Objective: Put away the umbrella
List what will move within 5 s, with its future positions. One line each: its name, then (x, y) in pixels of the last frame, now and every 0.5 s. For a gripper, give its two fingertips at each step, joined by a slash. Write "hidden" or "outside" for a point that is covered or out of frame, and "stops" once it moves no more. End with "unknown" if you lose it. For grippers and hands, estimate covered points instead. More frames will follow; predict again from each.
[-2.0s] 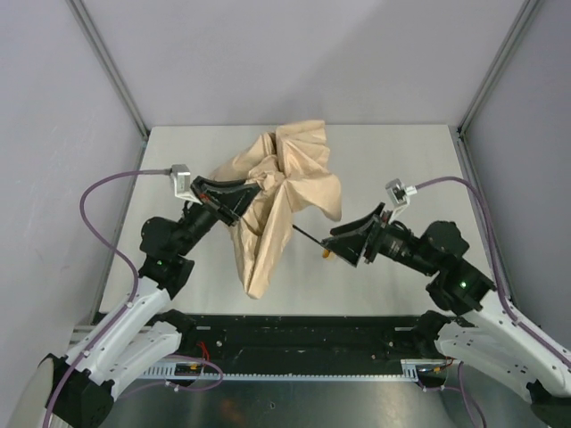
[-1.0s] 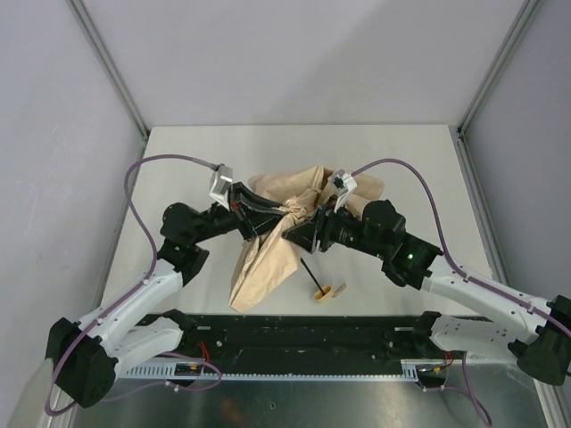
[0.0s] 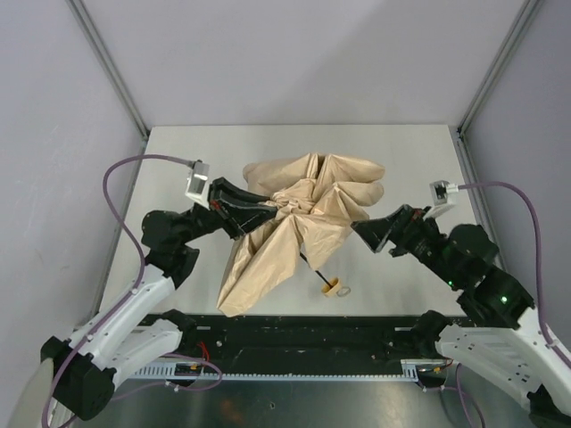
beige folding umbrella: (300, 225) (299, 225) (303, 222) (302, 215) (302, 214) (302, 203) (303, 192) (299, 187) (292, 198) (289, 216) (283, 231)
robot's left gripper: (280, 202)/(280, 207) (275, 203)/(275, 208) (272, 196)/(273, 199) (266, 187)/(265, 188) (266, 188)/(265, 191) (274, 166)/(275, 169) (273, 162)/(274, 165) (265, 162)/(267, 164) (258, 170)/(259, 172) (262, 181)/(263, 184) (264, 203)/(264, 208)
robot's right gripper: (352, 222)/(373, 222) (331, 221)/(337, 229) (329, 233)/(325, 229) (333, 242)/(326, 233) (341, 228)/(341, 228) (290, 269)/(290, 269) (259, 276)/(259, 273) (278, 293)/(285, 274) (306, 267)/(320, 254) (321, 209)/(341, 189) (324, 166)/(336, 162)

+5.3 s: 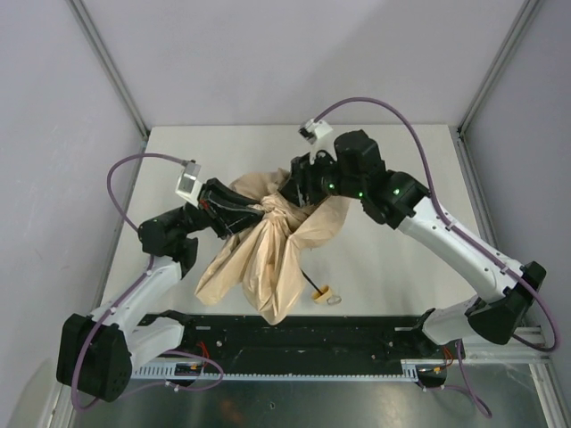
beige folding umbrella: (278, 240) (287, 233) (285, 231) (280, 230) (281, 233) (280, 234) (277, 233) (290, 242) (321, 251) (337, 235) (357, 194)
robot's left gripper: (269, 207)/(268, 212) (268, 201)/(267, 206) (269, 187)/(269, 190) (275, 195)/(274, 198) (283, 201)/(281, 205) (283, 199)/(282, 203) (284, 197)/(282, 203) (297, 183)/(288, 215) (269, 158)/(278, 187) (318, 226)/(318, 227) (253, 209)/(274, 220)
robot's right gripper: (277, 194)/(288, 186) (318, 182)/(344, 165) (325, 232)/(343, 204) (284, 227)/(303, 201) (267, 239)/(282, 209) (254, 232)/(272, 208) (248, 231)/(251, 224) (267, 245)/(268, 236) (312, 224)/(316, 221) (326, 228)/(329, 225) (352, 171)/(354, 169)

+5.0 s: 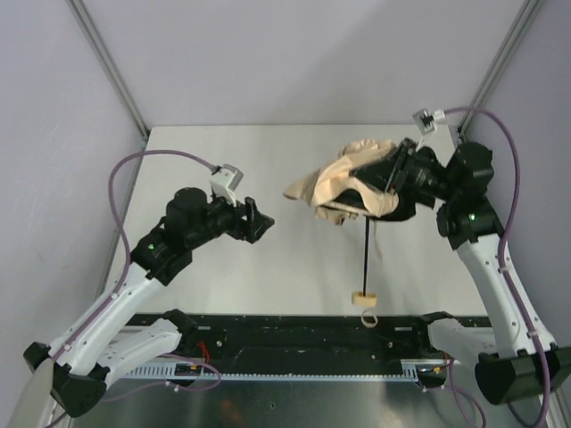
beige folding umbrella: (357, 193) (362, 166) (346, 178) (316, 215) (307, 230) (307, 236) (308, 242) (308, 245) (309, 247) stops
robot's left gripper: (252, 209)/(274, 219) (235, 207)/(261, 212) (222, 241)/(242, 231) (217, 246)/(228, 235) (237, 263)/(248, 239) (252, 250)/(260, 226) (262, 250)/(270, 226) (268, 244)/(273, 227) (268, 239)/(270, 233) (266, 243)/(269, 237) (264, 246)/(267, 240)
robot's right gripper: (352, 170)/(354, 168) (354, 117)/(360, 113) (292, 214)/(294, 208) (282, 242)/(283, 236) (277, 244)/(279, 239) (274, 252)/(276, 248) (275, 255)/(276, 251) (275, 255)/(277, 251) (274, 255)/(276, 250) (274, 259)/(287, 241) (275, 217)/(303, 221)

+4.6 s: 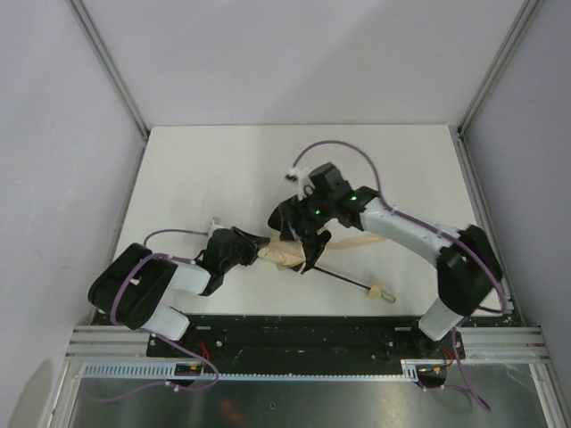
robot's right gripper: (281, 238)/(300, 225) (270, 218)/(295, 223) (262, 219)/(270, 219) (258, 220)/(287, 223) (282, 219)/(282, 219) (292, 226)/(292, 226) (309, 248)/(311, 248) (310, 238)/(325, 235) (289, 222)/(289, 222) (322, 249)/(323, 249) (321, 231)/(340, 231)

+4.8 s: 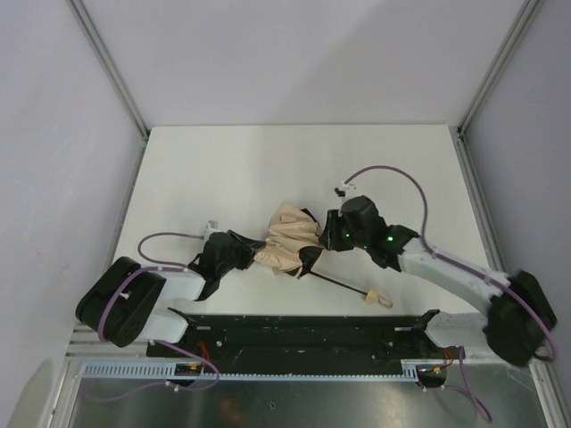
robot's right gripper: (319, 239)/(326, 238) (340, 226)/(360, 246) (325, 238)/(334, 251) (328, 206)/(328, 206) (322, 193)/(333, 201) (325, 234)/(334, 246) (329, 230)/(329, 230) (304, 198)/(304, 198) (303, 205)/(305, 207) (323, 196)/(324, 197) (307, 218)/(313, 224)

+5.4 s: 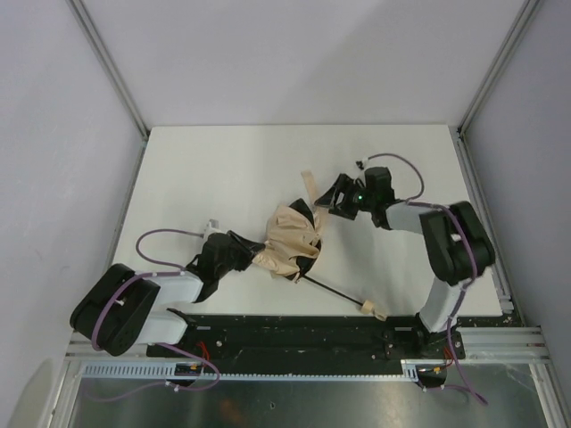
beige folding umbrella: (302, 249) (304, 249) (302, 249) (298, 247) (294, 246) (294, 246) (296, 246) (297, 245) (292, 248) stops
robot's left gripper: (260, 250)/(264, 245) (261, 249)/(265, 243) (261, 248)/(265, 242) (257, 243)/(261, 237) (240, 236)/(255, 216) (253, 260)/(264, 236) (268, 251)/(273, 239) (269, 248)/(274, 241) (257, 248)/(262, 240) stops
robot's right gripper: (315, 202)/(328, 209) (265, 267)/(279, 240) (278, 273)/(287, 252) (275, 261)/(279, 255) (266, 259)/(270, 256) (271, 256)/(273, 255) (271, 255)/(273, 254) (271, 251)/(283, 248) (255, 268)/(275, 242) (257, 268)/(274, 244) (263, 254)/(268, 247)

